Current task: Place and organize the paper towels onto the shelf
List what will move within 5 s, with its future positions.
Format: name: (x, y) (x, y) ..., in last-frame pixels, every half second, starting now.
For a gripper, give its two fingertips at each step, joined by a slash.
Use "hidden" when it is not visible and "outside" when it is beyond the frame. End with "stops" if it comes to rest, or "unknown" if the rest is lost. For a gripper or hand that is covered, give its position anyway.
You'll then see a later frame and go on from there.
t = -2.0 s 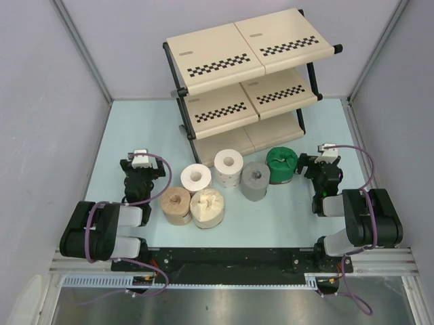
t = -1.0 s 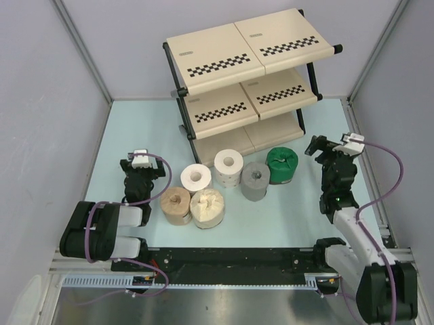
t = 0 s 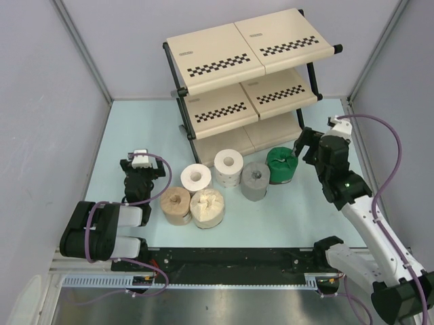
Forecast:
robot's right gripper: (297, 142)/(321, 149) (280, 154)/(303, 156) (280, 156)/(303, 158) (284, 158)/(306, 162) (283, 158)/(305, 163) (287, 146)/(309, 152) (276, 153)/(298, 157) (275, 157)/(297, 161) (277, 157)/(300, 161) (281, 158)/(303, 162) (280, 160)/(303, 164)

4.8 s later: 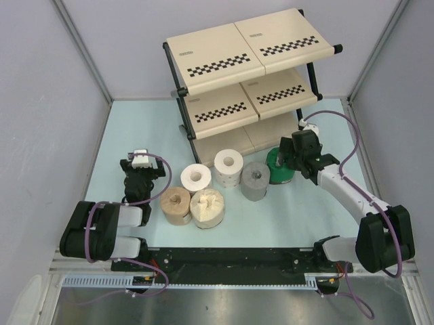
green wrapped paper roll: (281, 165) (281, 165) (282, 165) (282, 165) (284, 166) (290, 155) (290, 140) (281, 125) (278, 124) stops
robot's right gripper: (280, 160)/(303, 164) (283, 160)/(304, 164) (284, 161)/(301, 164) (285, 161)/(298, 164) (289, 162)/(296, 163) (307, 149)/(313, 152) (300, 138)/(306, 141) (292, 122)/(298, 125) (286, 121)/(292, 123) (281, 117)/(294, 121) (280, 111)/(294, 117)

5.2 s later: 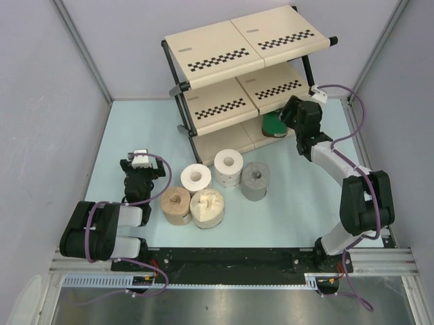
robot's right gripper: (282, 110)/(296, 116) (293, 128)/(302, 134) (281, 135)/(288, 141) (276, 124)/(283, 129) (277, 125)/(284, 131) (294, 121)/(302, 129) (299, 105)/(302, 114) (294, 96)/(296, 106) (289, 93)/(290, 103) (291, 93)/(291, 97) (291, 95)/(290, 99)

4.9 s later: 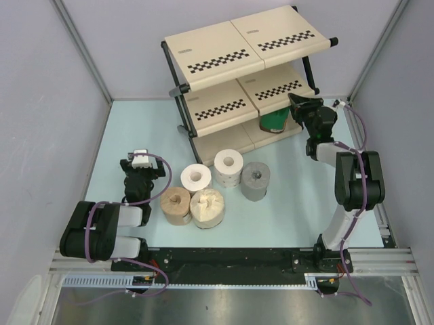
green wrapped paper roll: (275, 116) (277, 126) (283, 138) (288, 148) stops
white dotted paper roll: (229, 168) (229, 168) (229, 176) (228, 181) stops
cream three-tier shelf: (245, 83) (247, 89) (256, 95) (263, 102) stops
robot's right gripper: (291, 94)/(290, 98) (292, 106)/(292, 110) (299, 120)/(299, 124) (304, 131)/(304, 137) (309, 130)/(315, 143) (269, 170)/(285, 174) (261, 176)/(279, 179) (261, 176)/(277, 180) (257, 176)/(270, 179) (258, 175)/(267, 178) (260, 179)/(268, 181)

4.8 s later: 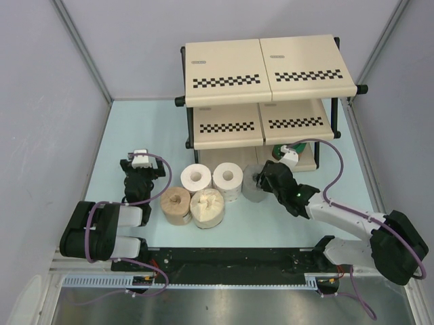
gray wrapped paper roll: (256, 183) (264, 186) (283, 159) (301, 136) (307, 123) (303, 117) (298, 115) (297, 113) stops
robot's right gripper: (259, 176)/(267, 179) (269, 180)/(277, 181) (291, 154)/(299, 156) (309, 132)/(319, 135) (319, 118)/(328, 122) (309, 111)/(317, 114) (304, 108)/(313, 112) (301, 106)/(315, 112) (308, 104)/(322, 110) (308, 116)/(322, 120) (253, 168)/(269, 167)

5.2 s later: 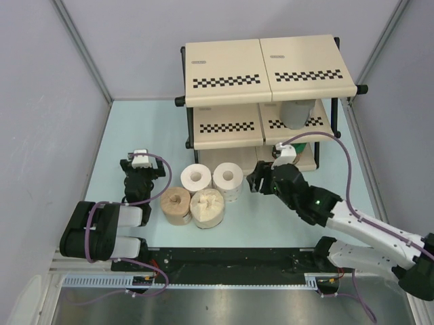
white dotted paper roll: (228, 181) (228, 181) (228, 181) (235, 185) (261, 153) (283, 103) (264, 66) (260, 53) (252, 57) (251, 56) (243, 52)
robot's right gripper: (248, 176)/(264, 175) (233, 177)/(250, 176) (229, 176)/(246, 175) (234, 177)/(243, 177) (268, 147)/(278, 147) (297, 99)/(308, 100) (273, 61)/(286, 62) (267, 47)/(279, 48) (262, 48)/(276, 49) (260, 44)/(275, 46) (261, 32)/(279, 34)

